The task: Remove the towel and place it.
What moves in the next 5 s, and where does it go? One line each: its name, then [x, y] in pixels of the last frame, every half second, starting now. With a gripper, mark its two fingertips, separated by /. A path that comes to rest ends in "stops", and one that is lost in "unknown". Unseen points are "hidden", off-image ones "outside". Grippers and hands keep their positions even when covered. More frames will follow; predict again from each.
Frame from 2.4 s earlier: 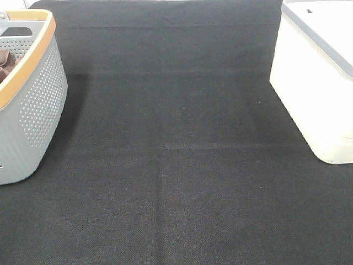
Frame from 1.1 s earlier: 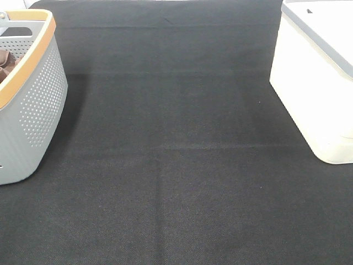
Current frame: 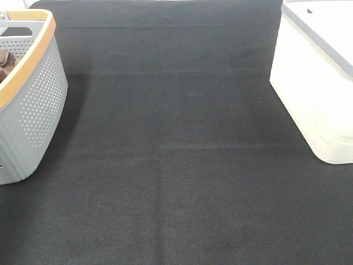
brown towel: [4, 71] [4, 71] [4, 71] [4, 71] [4, 71] [4, 71] [4, 70] [4, 70] [4, 67] [24, 31] [101, 36]

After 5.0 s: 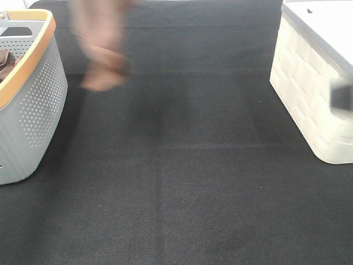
brown towel: [101, 36] [172, 54] [171, 67] [175, 87] [164, 80] [158, 65] [154, 59] [129, 64] [120, 65] [128, 62] [141, 63]
right gripper: [332, 99]/[332, 93] outside [161, 76]/[159, 70] [130, 130]/[115, 103] [117, 149]/[106, 120] [125, 110]/[124, 83] [139, 86]/[144, 60] [156, 75]/[163, 51] [132, 60]/[137, 43] [69, 65]/[69, 55] [51, 112]/[33, 100]

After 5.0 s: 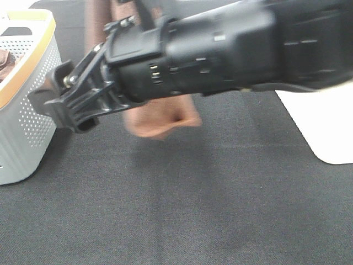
brown towel: [141, 63] [146, 53] [137, 53] [127, 55] [121, 53] [121, 52] [121, 52] [127, 48] [132, 44] [136, 49] [96, 67]
right gripper: [51, 112]/[33, 100] [94, 89]/[99, 63] [112, 85]/[118, 60] [128, 83]/[133, 60] [140, 83]/[145, 60] [146, 84]/[152, 60] [151, 78]/[158, 55] [155, 66]/[161, 49] [160, 53]/[164, 42] [165, 38]/[170, 26] [119, 113]/[122, 66]

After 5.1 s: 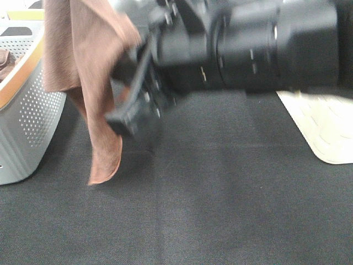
brown towel: [91, 69] [118, 71] [153, 64] [120, 88] [118, 86] [124, 86] [136, 82] [143, 63] [163, 40] [182, 29] [178, 42]
right gripper: [113, 123]/[116, 72] [146, 123]/[148, 84] [191, 81]/[194, 69] [117, 118]/[113, 104] [142, 172]/[131, 134] [169, 187]/[161, 142] [185, 146]/[189, 137] [203, 43]/[205, 36] outside outside [213, 31]/[214, 27]

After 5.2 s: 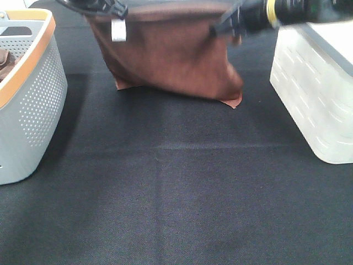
brown towel: [168, 52] [168, 86] [163, 110] [160, 130] [158, 149] [158, 154] [160, 156] stops
left gripper: [88, 18]/[92, 18] [87, 55]/[90, 55] [77, 119]/[82, 119] [70, 144]/[75, 145] [63, 170]/[69, 170] [63, 153]/[70, 152] [65, 129]/[73, 127] [32, 74]/[41, 67] outside outside outside
right gripper: [213, 31]/[214, 27] [215, 88]/[216, 85] [213, 123]/[215, 119] [218, 153]/[219, 148] [223, 183]/[223, 177] [221, 183]/[220, 177] [218, 180]/[217, 172] [208, 181]/[205, 171] [225, 163]/[222, 155] [278, 122]/[273, 114] [234, 140]/[232, 134]

